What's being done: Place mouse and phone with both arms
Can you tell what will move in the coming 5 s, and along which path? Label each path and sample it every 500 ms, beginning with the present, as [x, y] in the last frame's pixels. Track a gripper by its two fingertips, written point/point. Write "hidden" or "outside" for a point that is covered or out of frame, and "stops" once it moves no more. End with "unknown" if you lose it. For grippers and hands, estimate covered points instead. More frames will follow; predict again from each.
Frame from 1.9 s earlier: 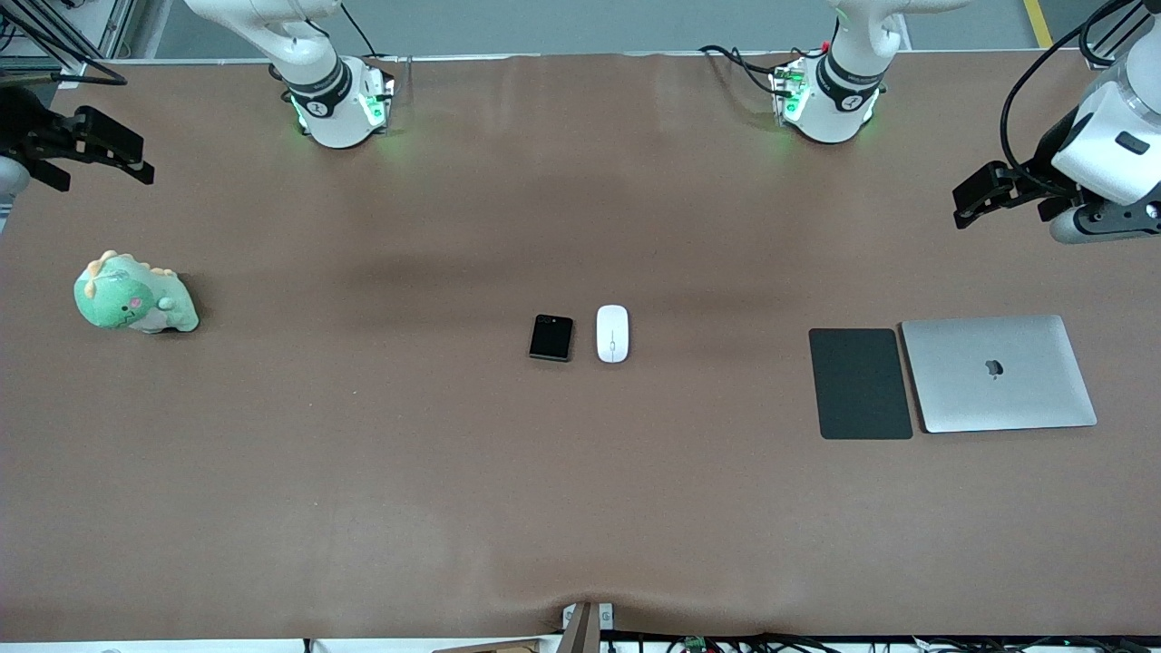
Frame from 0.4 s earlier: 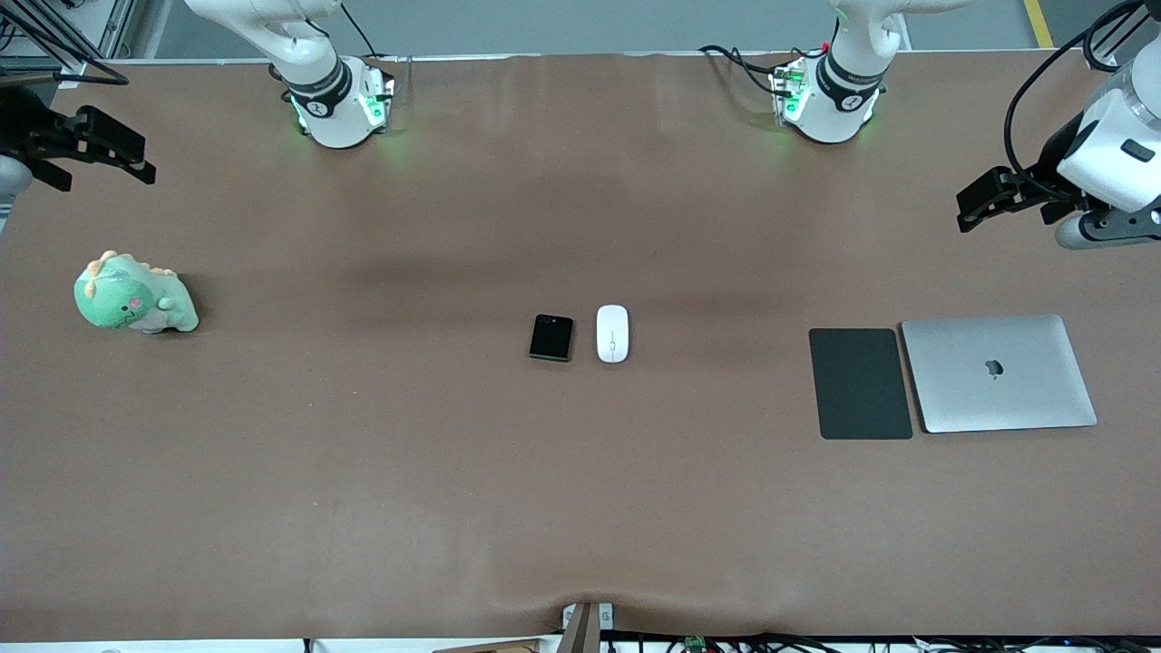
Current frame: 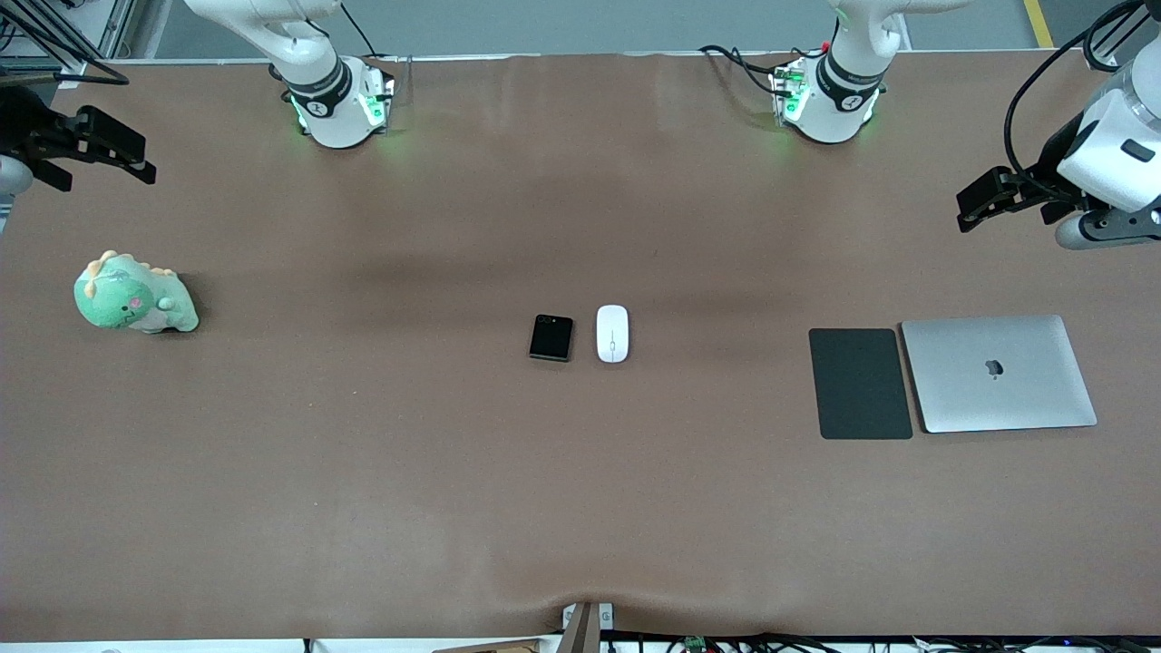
robot's left gripper: [964, 226]/[1041, 218] [965, 226]/[1042, 218] [968, 226]/[1045, 218] [963, 228]/[1039, 220] [922, 239]/[997, 234] [836, 272]/[904, 271] [713, 296]/[773, 292] [648, 303]/[703, 299] [630, 307]/[683, 304] [608, 307]/[659, 304] [586, 325]/[633, 324]
robot's right gripper: [75, 184]/[152, 177] [75, 184]/[152, 177] [75, 184]/[153, 177] [75, 184]/[153, 177] [75, 184]/[153, 177] [80, 184]/[157, 177] [120, 195]/[195, 185] [183, 209]/[255, 205] [240, 232]/[308, 233] [295, 260]/[358, 265] [342, 279]/[403, 283]

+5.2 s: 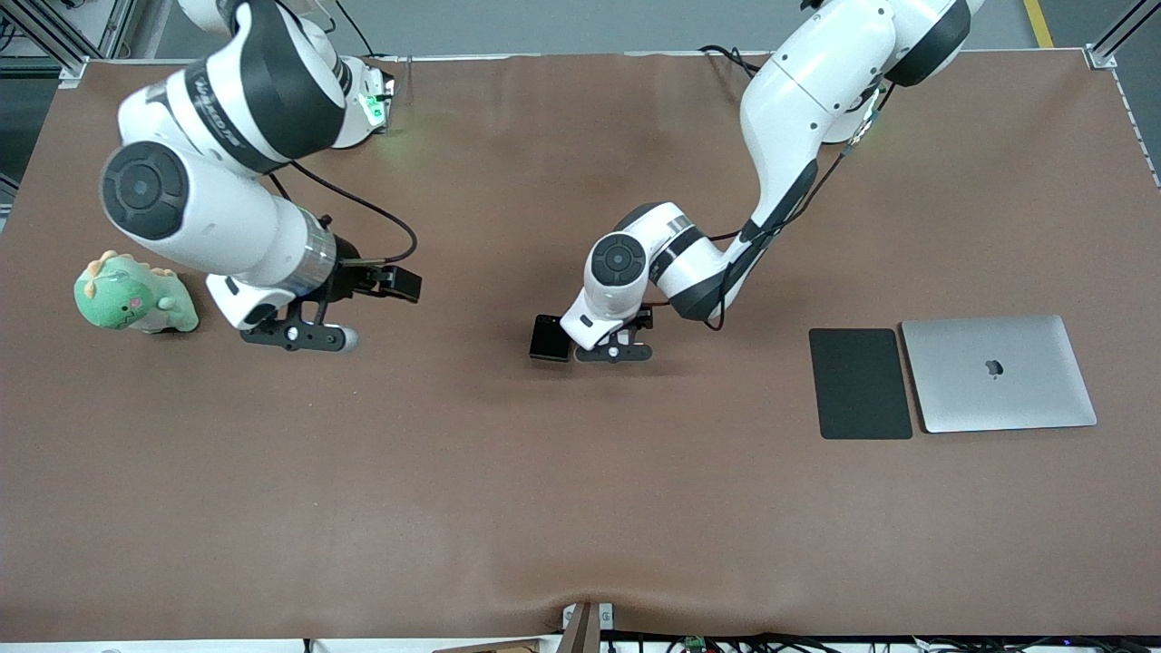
white computer mouse: hidden hidden hidden hidden [715, 383] hidden [893, 370] [879, 376] [869, 381] [865, 386] [862, 388]
robot's left gripper: [584, 330]/[630, 329] [589, 331]/[630, 331] [598, 336]/[628, 336] [621, 360]/[653, 360] [708, 383]/[743, 381] [811, 385]/[847, 384] [876, 373]/[911, 371] [858, 374]/[890, 374] [853, 384]/[885, 386] [849, 384]/[881, 387] [846, 387]/[893, 392]
robot's right gripper: [354, 290]/[414, 295] [371, 297]/[431, 301] [380, 305]/[439, 309] [426, 316]/[483, 316] [462, 324]/[517, 321] [487, 342]/[540, 338] [519, 358]/[567, 350] [524, 354]/[570, 345] [524, 352]/[570, 349] stops

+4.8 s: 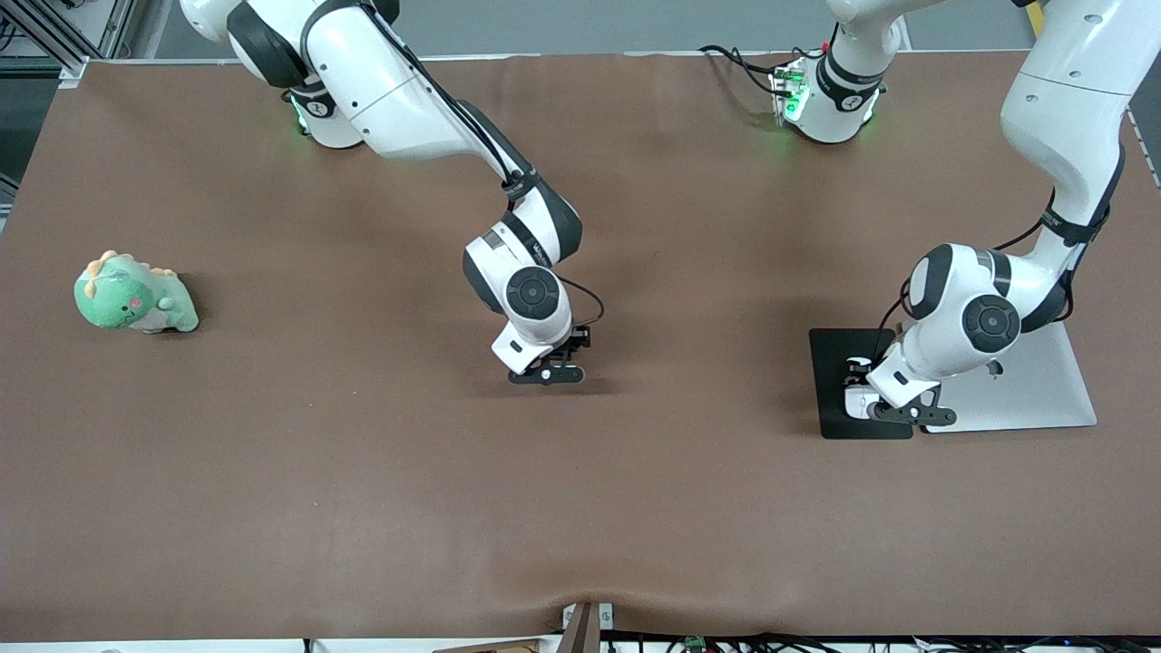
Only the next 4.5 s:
small black phone: hidden hidden [375, 390] [311, 391] [228, 380] [203, 362] [212, 358] stops
robot's left gripper: [847, 385]/[884, 388] [857, 396]/[908, 401] [907, 387]/[969, 390] [965, 335]/[1039, 333] [991, 279]/[1073, 275] [990, 236]/[1073, 232] [981, 219]/[1063, 215] [989, 219]/[1071, 214] stops
robot's right gripper: [532, 347]/[572, 345] [514, 364]/[553, 365] [397, 398]/[438, 400] [286, 402]/[326, 402] [202, 390]/[241, 389] [183, 369]/[219, 369] [193, 358]/[229, 357] [196, 380]/[241, 374] [183, 383]/[241, 371] [83, 280]/[154, 272]

